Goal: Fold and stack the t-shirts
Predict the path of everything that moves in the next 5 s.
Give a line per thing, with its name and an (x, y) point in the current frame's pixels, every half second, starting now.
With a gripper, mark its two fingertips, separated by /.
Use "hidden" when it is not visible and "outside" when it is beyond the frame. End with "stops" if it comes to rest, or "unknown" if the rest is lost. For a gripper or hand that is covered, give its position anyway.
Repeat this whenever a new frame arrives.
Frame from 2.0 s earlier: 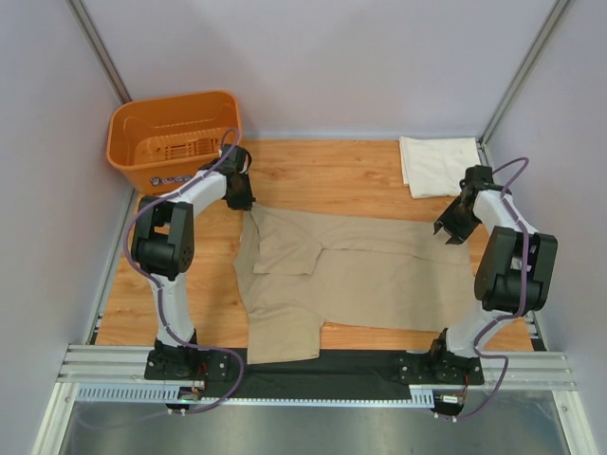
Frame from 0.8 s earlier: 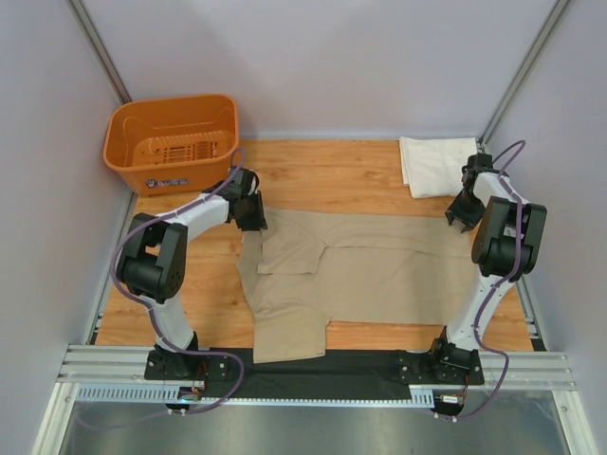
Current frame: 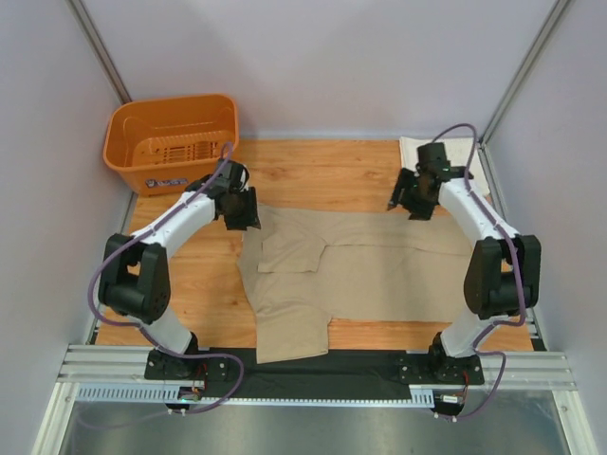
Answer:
robot's left gripper: (248, 229)/(260, 227) (256, 261)/(267, 257) (259, 261)/(268, 258) (259, 264)/(268, 260) (257, 267)/(267, 263) (254, 271)/(264, 267) (257, 272)/(263, 270) (259, 271)/(259, 271) (257, 277)/(257, 277) (248, 236)/(256, 233) (263, 227)/(270, 224)
robot's right gripper: (389, 210)/(408, 218) (313, 258)/(325, 264) (314, 269)/(320, 272) (312, 269)/(316, 272) (312, 269)/(316, 271) (312, 267)/(313, 268) (313, 269)/(313, 269) (319, 268)/(319, 268) (319, 271)/(320, 271) (329, 248)/(343, 250) (330, 219)/(334, 220)

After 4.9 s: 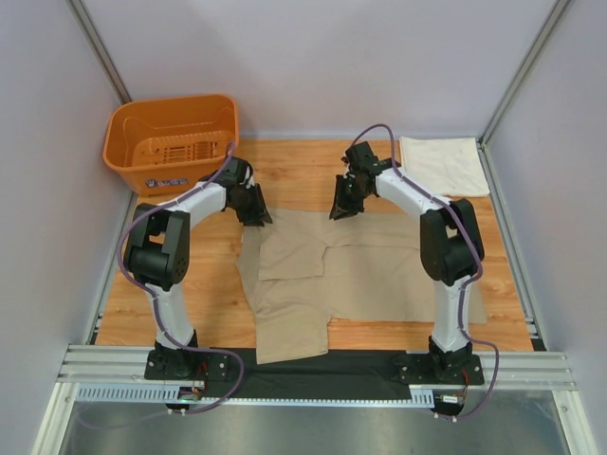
beige t-shirt: (353, 271) (336, 269) (326, 267) (326, 267) (326, 267) (326, 267) (325, 266) (322, 261) stops
robot's left gripper: (264, 224)/(271, 222) (254, 228)/(261, 224) (227, 222)/(235, 218) (237, 245)/(250, 242) (236, 271)/(248, 267) (233, 272)/(246, 266) (234, 240)/(247, 234) (232, 229)/(244, 225) (228, 275)/(240, 269) (227, 322)/(237, 315) (226, 323)/(235, 316)
robot's right gripper: (332, 218)/(335, 218) (332, 221)/(346, 224) (374, 232)/(393, 238) (410, 253)/(432, 264) (435, 219)/(440, 223) (426, 219)/(427, 220) (430, 208)/(438, 214) (422, 231)/(441, 244) (414, 256)/(434, 271) (415, 262)/(434, 282) (416, 262)/(436, 282)

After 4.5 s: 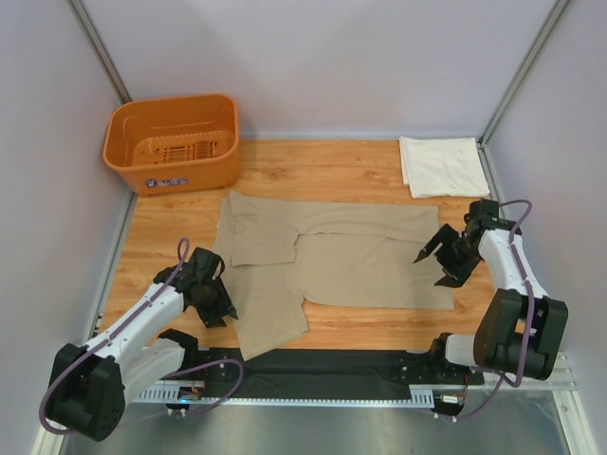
beige t-shirt: (322, 261) (322, 261) (322, 261) (322, 260) (322, 259) (323, 258) (323, 258) (327, 239) stops
robot's left gripper: (226, 323)/(236, 317) (227, 322)/(236, 316) (238, 316)/(238, 316) (236, 305)/(236, 305) (237, 299)/(237, 299) (236, 298)/(236, 298) (234, 292)/(234, 292) (239, 248)/(239, 248) (237, 221)/(237, 221) (240, 220)/(240, 220) (241, 229)/(241, 229)
robot's right gripper: (415, 262)/(435, 282) (416, 262)/(436, 282) (417, 266)/(436, 286) (430, 296)/(440, 308) (435, 303)/(441, 312) (435, 307)/(436, 308) (440, 304)/(440, 304) (444, 267)/(445, 267) (439, 246)/(440, 247) (435, 237)/(444, 245) (436, 246)/(440, 251)

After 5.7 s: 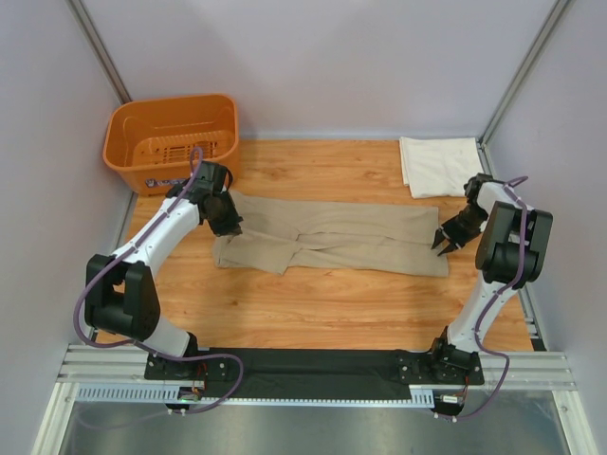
robot's left gripper: (240, 231)/(240, 231) (240, 234)/(240, 234) (236, 245)/(236, 245) (233, 244)/(233, 244) (236, 224)/(236, 224) (236, 223)/(236, 223) (238, 219)/(238, 219) (240, 216)/(240, 216) (232, 215)/(239, 212) (226, 221)/(236, 216) (242, 235)/(251, 231)
robot's right gripper: (435, 249)/(440, 255) (439, 252)/(440, 253) (442, 256)/(442, 256) (443, 251)/(443, 251) (440, 236)/(440, 236) (435, 234)/(435, 234) (436, 229)/(436, 229) (436, 229)/(436, 229) (435, 228)/(440, 232) (414, 212)/(426, 219) (408, 233)/(420, 241)

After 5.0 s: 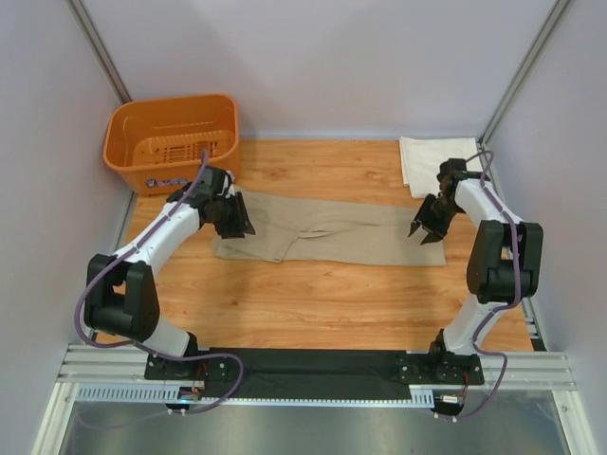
robot's left gripper: (245, 235)/(254, 232) (262, 231)/(269, 229) (258, 235)/(266, 232) (250, 239)/(262, 235) (228, 238)/(239, 233) (221, 240)/(231, 236) (220, 240)/(229, 236) (220, 240)/(230, 236) (225, 243)/(234, 239) (230, 245)/(238, 241) (256, 237)/(269, 231)
robot's right gripper: (411, 236)/(421, 243) (431, 251)/(431, 251) (436, 268)/(436, 268) (379, 236)/(392, 244) (288, 234)/(301, 240) (283, 243)/(292, 248) (285, 247)/(289, 249) (289, 235)/(290, 235) (292, 236)/(293, 236) (300, 234)/(307, 237) (358, 221)/(382, 224)

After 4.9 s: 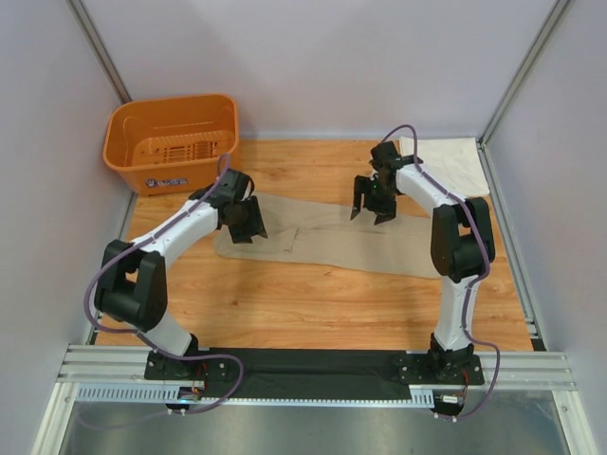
beige t-shirt: (328, 235) (334, 239) (343, 251) (341, 250) (319, 241) (313, 239) (309, 244) stops
robot's left gripper: (252, 240)/(265, 235) (266, 226)/(279, 221) (280, 220)/(293, 217) (312, 193)/(323, 191) (303, 173)/(316, 168) (303, 183)/(315, 181) (260, 275)/(273, 276) (251, 298)/(266, 297) (251, 332)/(267, 329) (257, 335)/(271, 334) (263, 336)/(274, 335)
robot's right gripper: (351, 219)/(373, 223) (376, 234)/(402, 235) (385, 263)/(412, 270) (355, 283)/(382, 289) (307, 270)/(332, 279) (334, 285)/(342, 286) (333, 314)/(333, 314) (321, 304)/(338, 306) (333, 332)/(349, 335) (334, 336)/(345, 338) (334, 338)/(344, 340)

